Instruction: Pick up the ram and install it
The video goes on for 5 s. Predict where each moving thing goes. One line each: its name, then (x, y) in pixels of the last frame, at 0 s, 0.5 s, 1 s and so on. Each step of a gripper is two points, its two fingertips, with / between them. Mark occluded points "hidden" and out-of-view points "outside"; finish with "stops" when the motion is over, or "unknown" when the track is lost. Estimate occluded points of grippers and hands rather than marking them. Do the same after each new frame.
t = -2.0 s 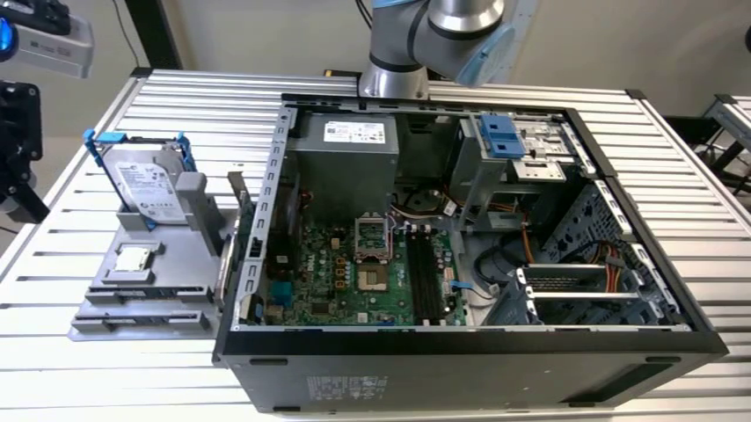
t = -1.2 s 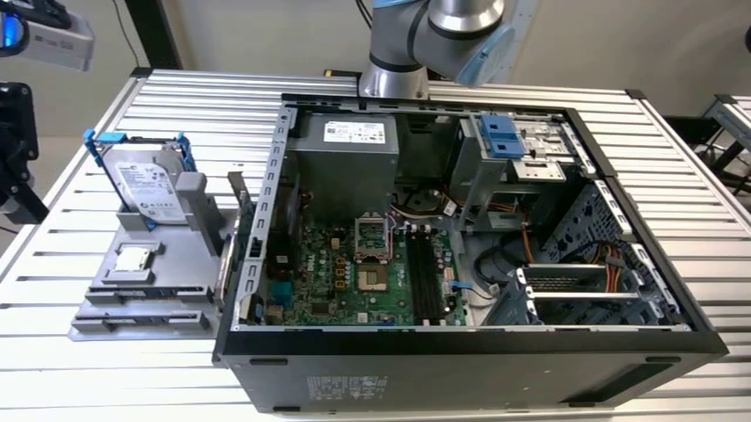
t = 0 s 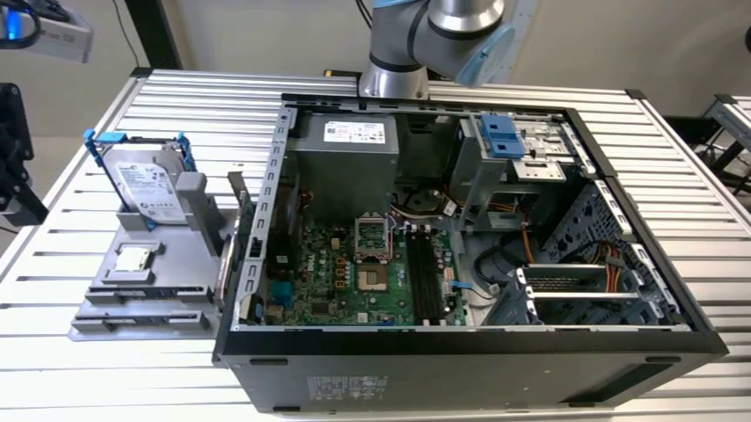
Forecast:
gripper: (33, 219)/(33, 219) (34, 220)/(34, 220) (39, 222)/(39, 222) (43, 225)/(43, 225) (43, 225)/(43, 225) (53, 184)/(15, 255) (55, 179)/(11, 259) (55, 179)/(11, 259) (58, 181)/(12, 261) (63, 185)/(15, 265) (66, 187)/(17, 267)

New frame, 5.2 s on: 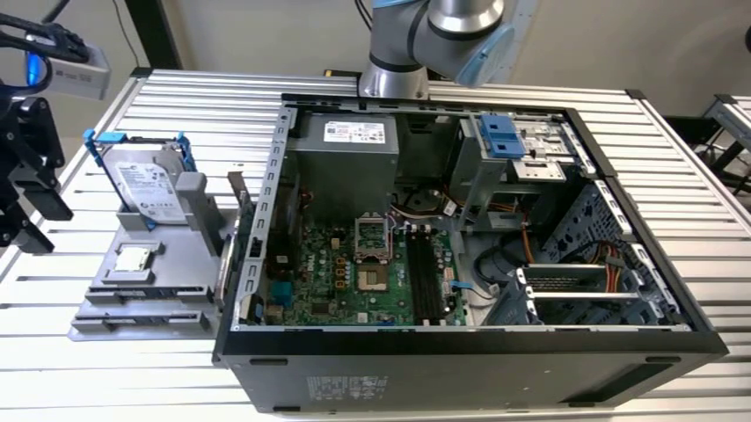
gripper: (66, 187)/(17, 267) (66, 188)/(17, 268) (66, 188)/(18, 268) (68, 189)/(20, 269) (68, 190)/(21, 270) (70, 193)/(23, 272) (72, 195)/(26, 274) (74, 198)/(29, 276) stops

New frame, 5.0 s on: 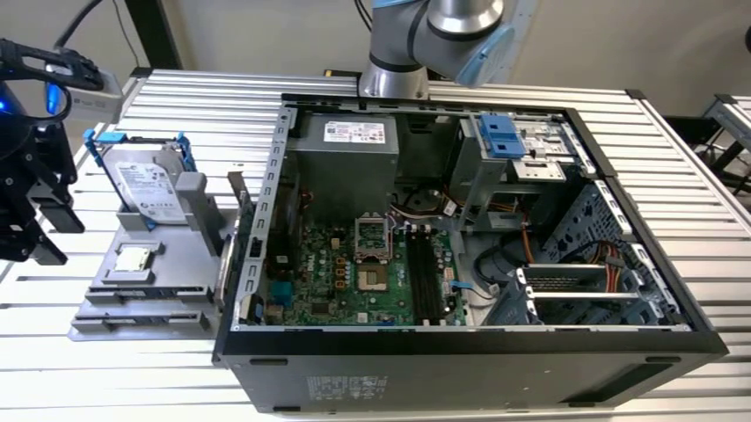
gripper: (78, 202)/(33, 280) (79, 203)/(34, 281) (80, 204)/(36, 282) (81, 206)/(38, 284) (82, 208)/(39, 285) (83, 209)/(41, 286) (84, 210)/(42, 288) stops

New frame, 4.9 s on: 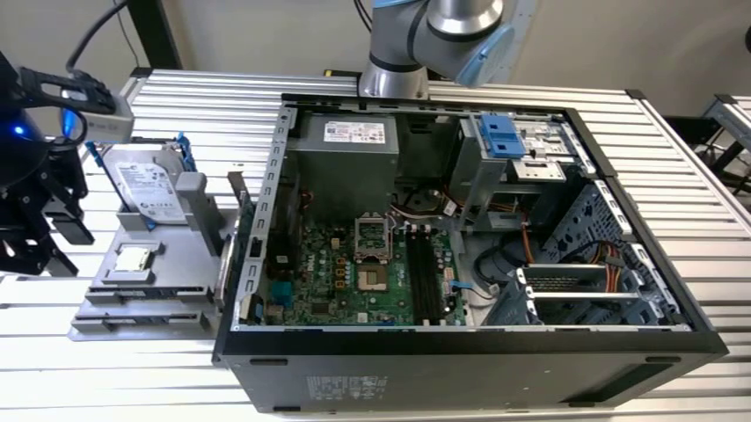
gripper: (87, 214)/(47, 291) (89, 216)/(48, 292) (90, 217)/(50, 294) (91, 218)/(51, 295) (92, 221)/(53, 297) (96, 226)/(58, 301) (102, 231)/(66, 306) (106, 234)/(71, 309) (109, 237)/(75, 311) (111, 240)/(78, 313) (114, 244)/(82, 317)

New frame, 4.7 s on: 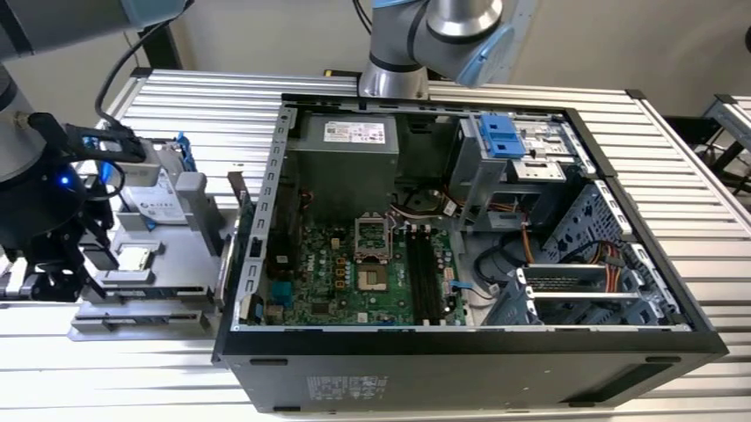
gripper: (112, 241)/(79, 315) (116, 246)/(84, 319) (121, 251)/(90, 323) (125, 255)/(95, 327) (129, 260)/(100, 331) (132, 264)/(104, 335) (135, 269)/(107, 339) (137, 274)/(111, 343) (139, 278)/(113, 346) stops

